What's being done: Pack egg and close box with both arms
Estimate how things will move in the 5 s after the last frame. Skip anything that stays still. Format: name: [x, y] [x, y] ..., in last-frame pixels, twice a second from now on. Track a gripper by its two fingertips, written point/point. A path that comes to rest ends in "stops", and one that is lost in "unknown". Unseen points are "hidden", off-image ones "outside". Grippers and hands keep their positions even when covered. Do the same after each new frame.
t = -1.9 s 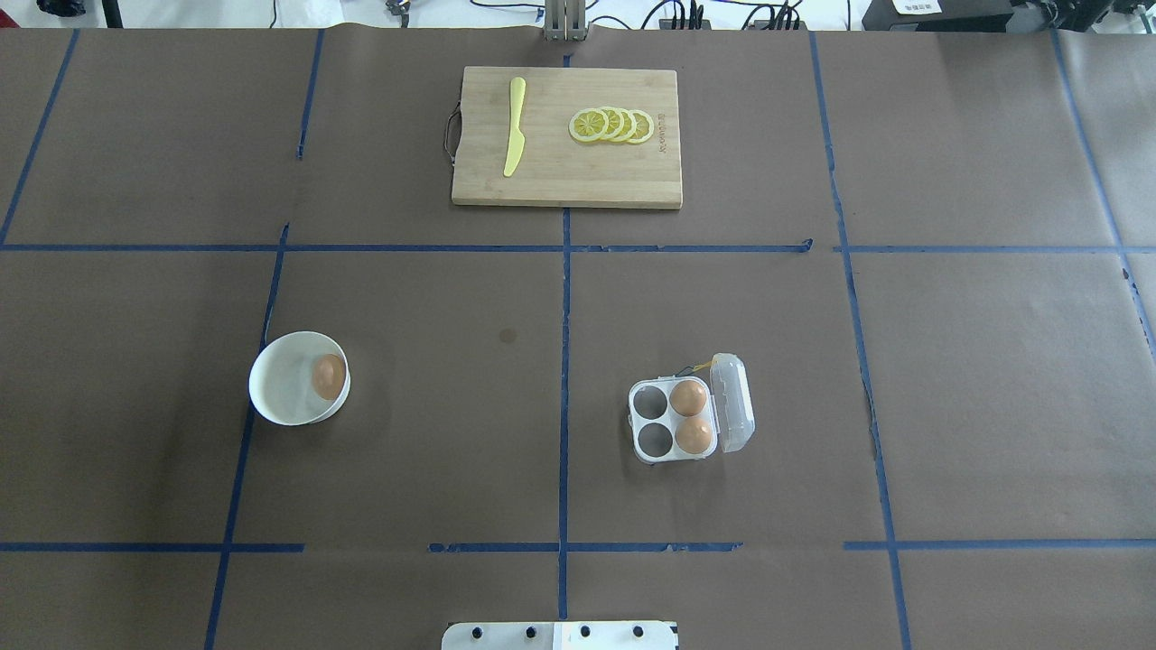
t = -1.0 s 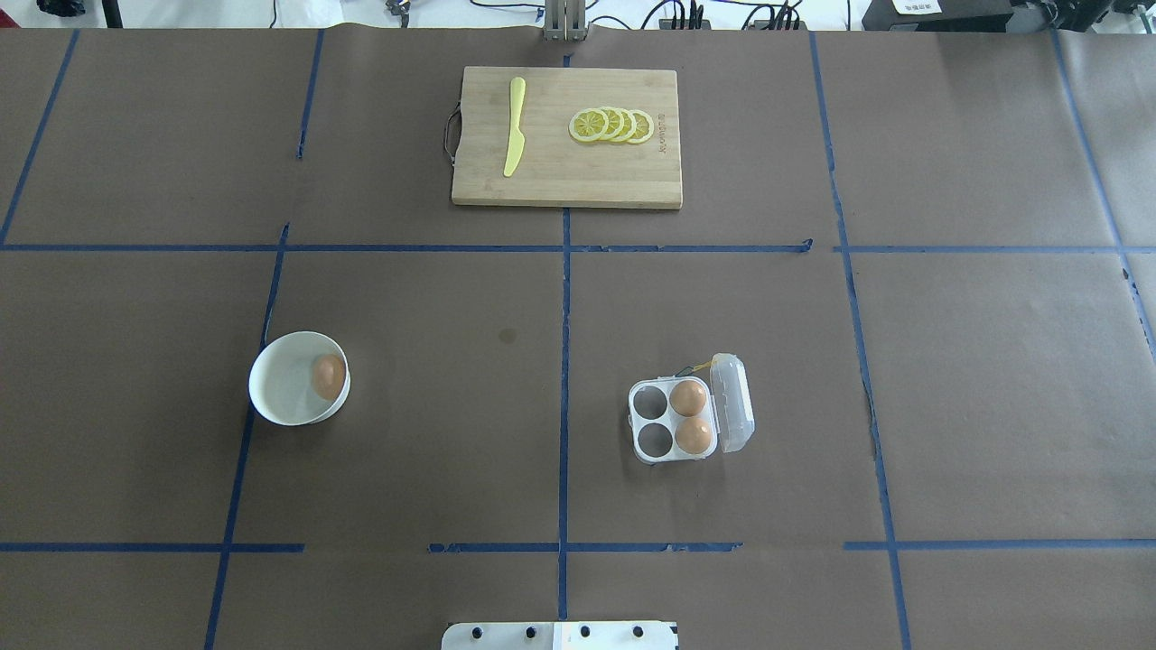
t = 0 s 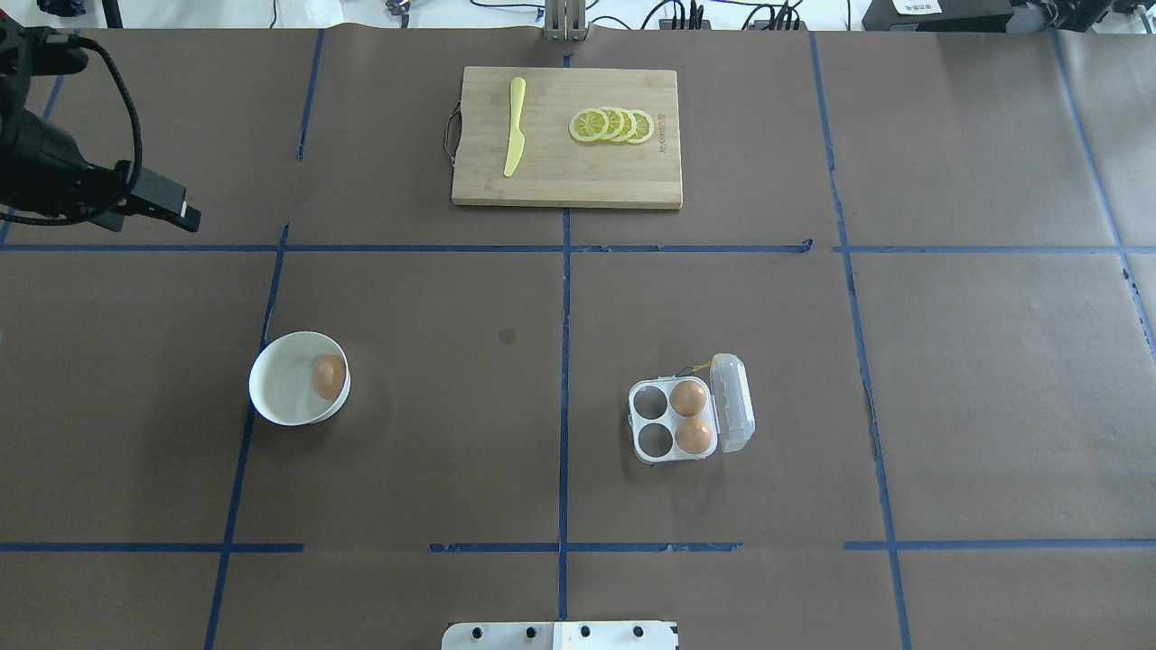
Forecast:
brown egg: [327, 376] [327, 376] [327, 376] [327, 376] [327, 376] [327, 376] [327, 376] [327, 376] [323, 372] [315, 362] [310, 358]
robot's left gripper: [128, 226]/[199, 227] [220, 329]/[285, 317] [251, 360]/[313, 349] [265, 360]/[326, 350] [267, 367]/[327, 357] [274, 381]/[335, 373] [280, 392]/[341, 385] [280, 393]/[338, 387] [278, 394]/[335, 388] [281, 394]/[332, 388] [295, 391]/[321, 388]

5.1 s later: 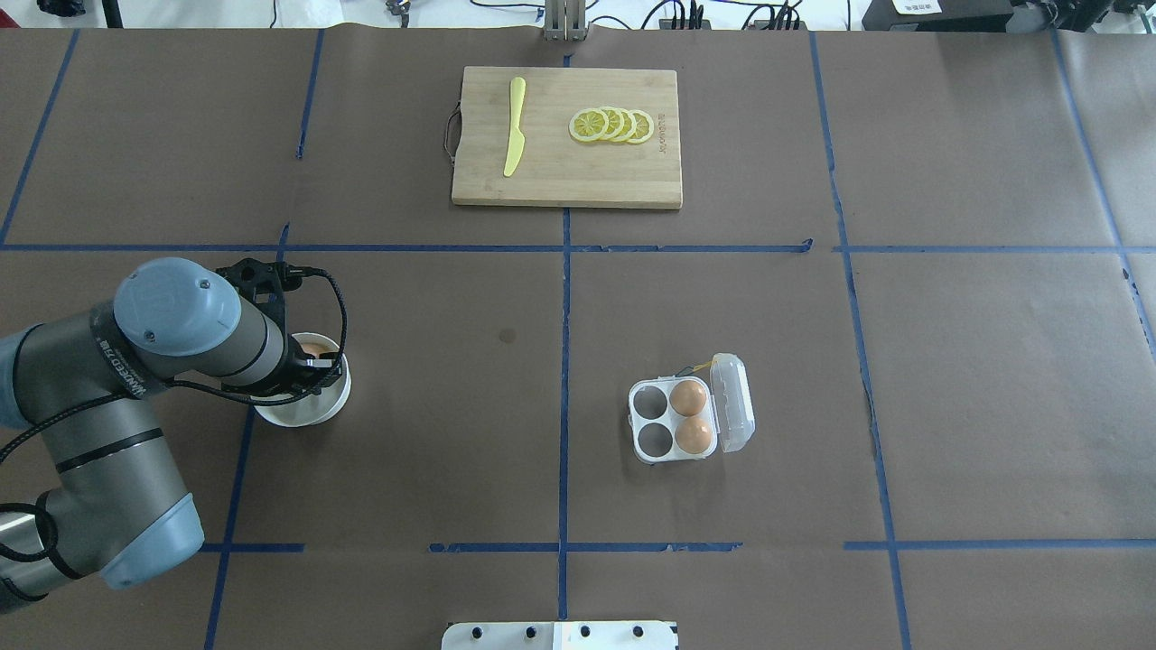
brown egg: [309, 358] [307, 358] [305, 356] [302, 354] hidden hidden hidden hidden [284, 354] [389, 341] [546, 371]
robot's left gripper: [298, 390]/[318, 388] [297, 389]/[315, 387] [276, 389]/[329, 382] [269, 378]/[322, 371] [277, 366]/[329, 359] [276, 362]/[327, 355] [278, 361]/[325, 354] [274, 361]/[322, 354] [257, 364]/[309, 357] [353, 340]/[403, 329] [533, 382]/[576, 362]

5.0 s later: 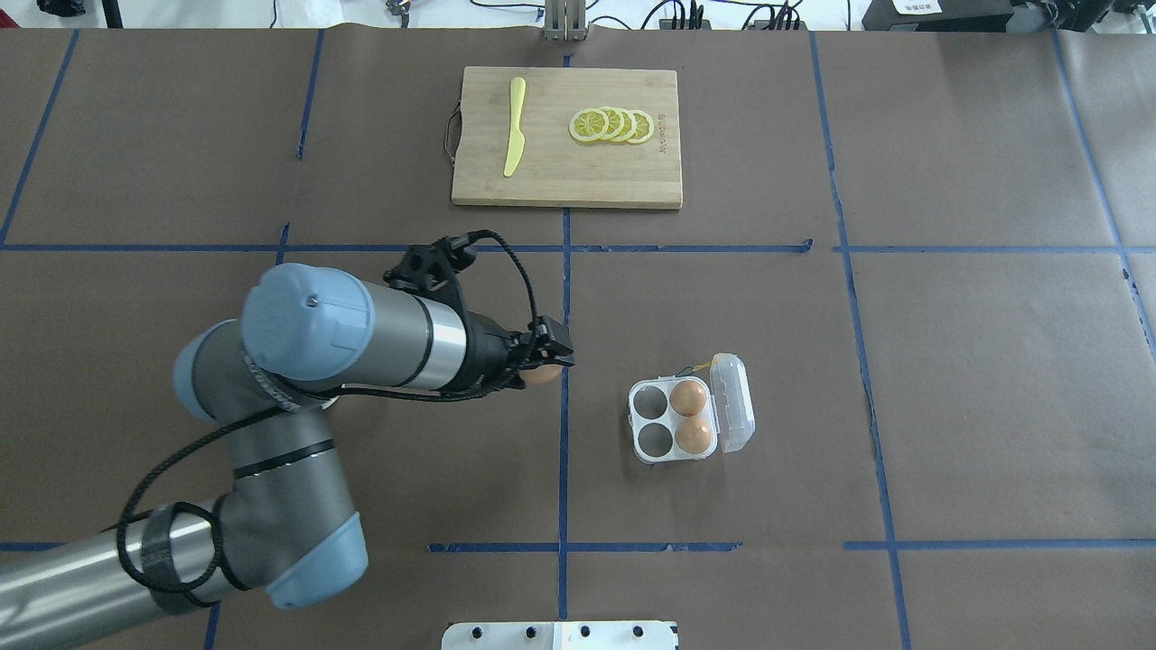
brown egg: [538, 368] [633, 407] [666, 414] stops
robot's left gripper: [522, 377]/[565, 357] [619, 419]/[662, 401] [651, 422]/[694, 405] [646, 424]/[691, 408] [630, 427]/[693, 406] [598, 383]/[664, 360] [506, 310]/[574, 289] [375, 205]/[446, 189] [230, 142]/[303, 137] [172, 132]/[245, 135] [162, 139]/[235, 143]
robot's right gripper: outside outside outside outside outside outside [1119, 222]/outside [971, 269]/[1013, 280] [887, 341]/[887, 341] [789, 384]/[789, 384] [710, 386]/[710, 386]

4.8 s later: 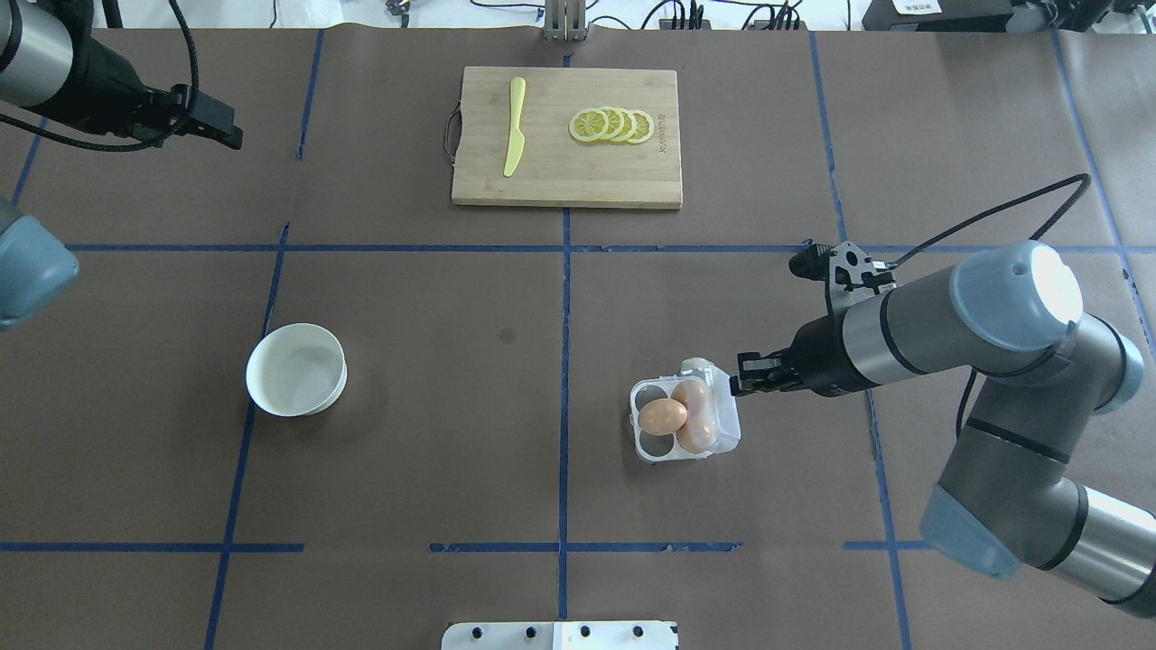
robot's left gripper: [164, 138]/[237, 141] [161, 140]/[234, 143] [147, 154]/[220, 157] [73, 155]/[146, 165] outside outside outside outside outside outside outside
robot's right gripper: [737, 388]/[737, 388] [665, 388]/[665, 388] [636, 356]/[648, 357] [715, 241]/[780, 258] [892, 188]/[966, 190] [1144, 213]/outside outside outside outside outside outside

